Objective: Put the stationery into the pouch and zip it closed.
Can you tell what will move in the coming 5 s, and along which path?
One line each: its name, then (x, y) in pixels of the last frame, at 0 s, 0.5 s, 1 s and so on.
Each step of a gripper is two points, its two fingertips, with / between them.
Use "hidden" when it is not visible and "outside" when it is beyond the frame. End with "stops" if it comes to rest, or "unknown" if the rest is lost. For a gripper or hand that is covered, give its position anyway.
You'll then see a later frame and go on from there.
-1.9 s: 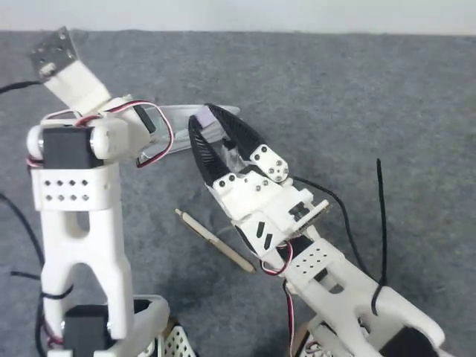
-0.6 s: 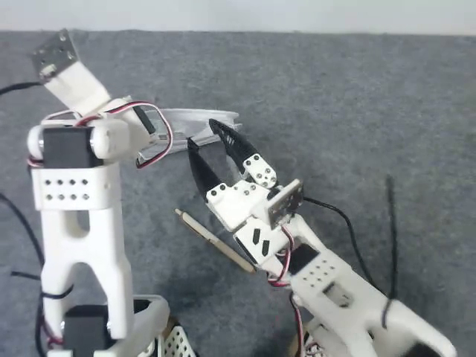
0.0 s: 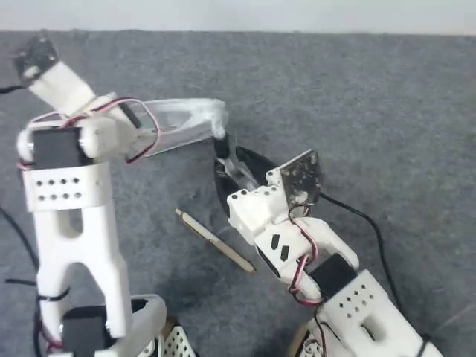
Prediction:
translucent zipper pouch: (165, 128) (126, 124) (121, 125) (120, 125) (120, 125) (120, 125) (120, 125) (125, 124) stops
beige pen: (216, 241) (216, 241) (216, 241) (216, 241) (220, 240) (226, 239) (234, 259) stops
left gripper: (134, 136)/(138, 138) (96, 132)/(100, 134) (85, 133)/(89, 135) (83, 133)/(87, 135) (83, 133)/(87, 135) (83, 133)/(87, 135) (83, 133)/(87, 135) (94, 132)/(98, 134) stops
right gripper: (216, 157)/(237, 147) (198, 193)/(219, 185) (205, 224)/(222, 212) (209, 238)/(226, 225) (211, 238)/(224, 225) (212, 234)/(222, 223) (215, 225)/(225, 216) (231, 225)/(245, 213) (216, 251)/(231, 238) (215, 252)/(227, 242) (218, 246)/(225, 239)

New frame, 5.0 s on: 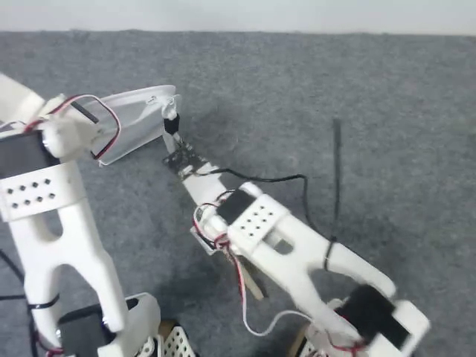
translucent zipper pouch: (125, 124) (125, 124) (142, 128) (158, 131) (164, 132) (167, 132) stops
beige pen: (234, 260) (231, 228) (234, 213) (238, 198) (235, 183) (231, 169) (226, 155) (205, 141) (179, 129) (175, 137) (173, 136)
left gripper: (94, 132)/(98, 134) (94, 132)/(98, 134) (111, 137)/(114, 139) (127, 142)/(131, 145) (133, 144)/(137, 146) (136, 144)/(140, 147) stops
right gripper: (218, 246)/(225, 239) (221, 213)/(229, 208) (224, 194)/(234, 189) (226, 174)/(240, 169) (227, 163)/(245, 157) (226, 153)/(249, 148) (226, 144)/(253, 138) (204, 131)/(228, 124) (177, 118)/(196, 108) (173, 126)/(191, 120) (182, 135)/(201, 119)

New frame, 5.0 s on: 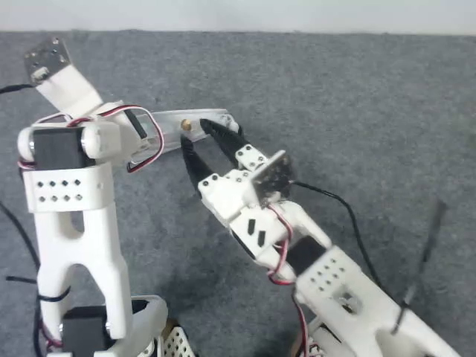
right gripper: (182, 135)/(201, 119) (182, 130)/(196, 119) (183, 125)/(191, 119) (182, 120)/(186, 118) (193, 122)/(198, 119) (189, 109)/(195, 106) (188, 129)/(193, 126) (192, 128)/(197, 125) (201, 111)/(206, 109) (191, 114)/(198, 111) (187, 130)/(196, 125)

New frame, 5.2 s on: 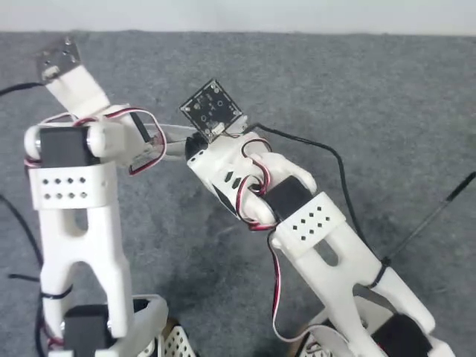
translucent zipper pouch: (176, 141) (172, 137) (172, 137) (172, 137) (172, 137) (172, 139) (171, 143) (170, 147) (185, 139) (230, 157) (256, 170)
beige pen: hidden hidden hidden hidden hidden hidden hidden (181, 150) (193, 156) (220, 153) (235, 151)
left gripper: (140, 148)/(144, 150) (138, 148)/(141, 150) (138, 148)/(141, 150) (138, 148)/(141, 151) (138, 149)/(141, 151) (138, 149)/(141, 151) (138, 148)/(142, 150) (138, 148)/(142, 150) (169, 136)/(187, 138) (191, 140)/(228, 144) (181, 148)/(229, 159)
right gripper: (187, 138)/(197, 132) (219, 152)/(231, 144) (225, 176)/(244, 164) (225, 165)/(241, 156) (225, 155)/(237, 149) (225, 154)/(235, 150) (225, 167)/(234, 163) (225, 181)/(234, 176) (213, 213)/(221, 207) (210, 225)/(218, 218) (218, 217)/(228, 210)

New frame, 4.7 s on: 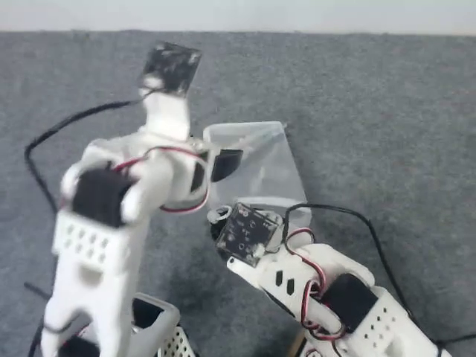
translucent zipper pouch: (256, 171) (256, 170) (267, 164) (278, 158) (280, 163) (282, 168) (284, 173) (283, 170) (281, 167) (279, 162) (281, 162)
left gripper: (198, 145)/(242, 151) (170, 150)/(220, 164) (179, 163)/(228, 184) (189, 176)/(237, 205) (211, 180)/(245, 208) (233, 185)/(254, 212) (255, 190)/(263, 216) (254, 189)/(264, 203) (250, 187)/(263, 196) (251, 186)/(262, 196) (255, 185)/(263, 196)
right gripper: (211, 224)/(220, 217) (223, 213)/(233, 206) (237, 201)/(253, 194) (251, 189)/(272, 181) (250, 200)/(271, 191) (248, 211)/(270, 200) (246, 222)/(269, 209) (267, 198)/(287, 188) (280, 171)/(300, 164) (292, 141)/(306, 135) (309, 129)/(321, 124)

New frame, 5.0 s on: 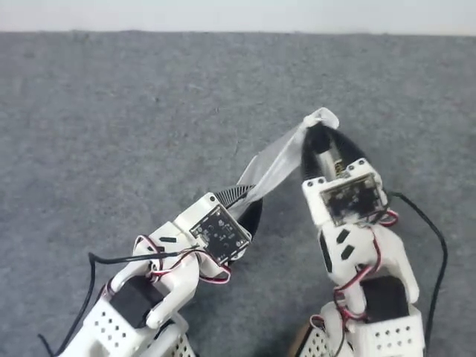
translucent zipper pouch: (281, 162) (284, 159) (286, 156) (293, 156) (285, 169) (285, 173) (286, 178) stops
lilac highlighter: hidden hidden hidden hidden (266, 157) (269, 161) (271, 165) stops
left gripper: (255, 185)/(263, 196) (257, 186)/(264, 197) (255, 184)/(261, 194) (251, 187)/(254, 190) (248, 185)/(252, 189) (232, 179)/(238, 180) (217, 172)/(225, 172) (200, 165)/(217, 166) (183, 156)/(217, 165) (171, 163)/(227, 179) (163, 158)/(208, 170)
right gripper: (309, 129)/(321, 124) (328, 114)/(342, 110) (348, 99)/(361, 95) (370, 99)/(379, 95) (352, 110)/(362, 107) (351, 115)/(367, 113) (351, 120)/(372, 118) (348, 123)/(374, 121) (343, 122)/(369, 120) (342, 125)/(366, 122) (343, 128)/(362, 126)

